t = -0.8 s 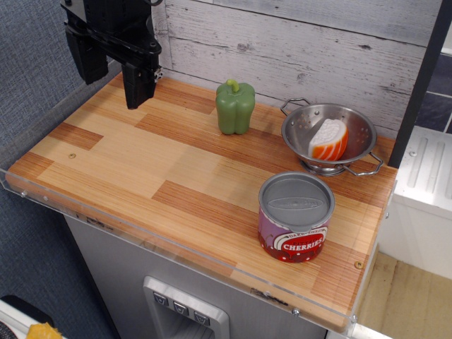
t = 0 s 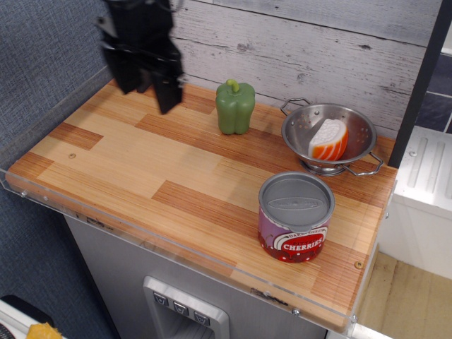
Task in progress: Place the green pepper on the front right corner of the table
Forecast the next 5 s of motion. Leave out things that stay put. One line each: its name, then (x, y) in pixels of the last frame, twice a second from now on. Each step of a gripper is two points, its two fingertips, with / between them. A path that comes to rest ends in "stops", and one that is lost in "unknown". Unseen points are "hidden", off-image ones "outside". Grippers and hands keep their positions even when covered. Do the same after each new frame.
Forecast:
green bell pepper: (235, 108) (235, 108) (235, 108) (235, 108) (238, 106) (198, 113) (149, 119) (105, 141) (83, 152) (75, 156) (71, 159)
black robot gripper: (129, 90)/(167, 111) (186, 77)/(220, 98) (208, 76)/(238, 97) (216, 83)/(235, 95) (227, 88)/(236, 93) (187, 93)/(197, 96) (137, 98)/(147, 102) (93, 122)/(103, 125) (70, 136)/(81, 138) (60, 140)/(73, 143) (51, 137)/(78, 142)

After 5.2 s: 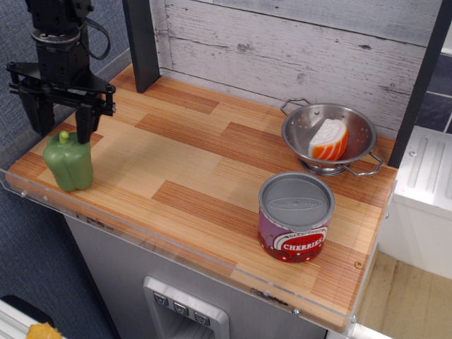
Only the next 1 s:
black robot gripper: (44, 133)/(84, 142) (53, 118)/(105, 133) (95, 91)/(146, 113)

